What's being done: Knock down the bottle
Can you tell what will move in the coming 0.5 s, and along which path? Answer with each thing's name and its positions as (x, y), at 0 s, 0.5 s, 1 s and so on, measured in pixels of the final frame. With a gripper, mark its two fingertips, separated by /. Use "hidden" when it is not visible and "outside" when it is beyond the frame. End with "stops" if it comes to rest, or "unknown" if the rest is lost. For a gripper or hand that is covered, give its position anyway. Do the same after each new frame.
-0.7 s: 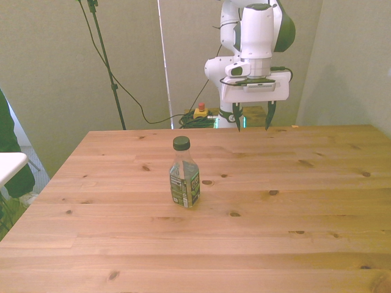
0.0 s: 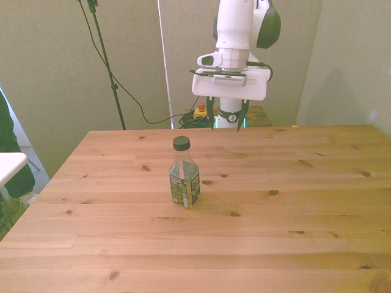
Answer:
robot gripper: (213, 129)/(238, 132) (201, 139)/(216, 141)

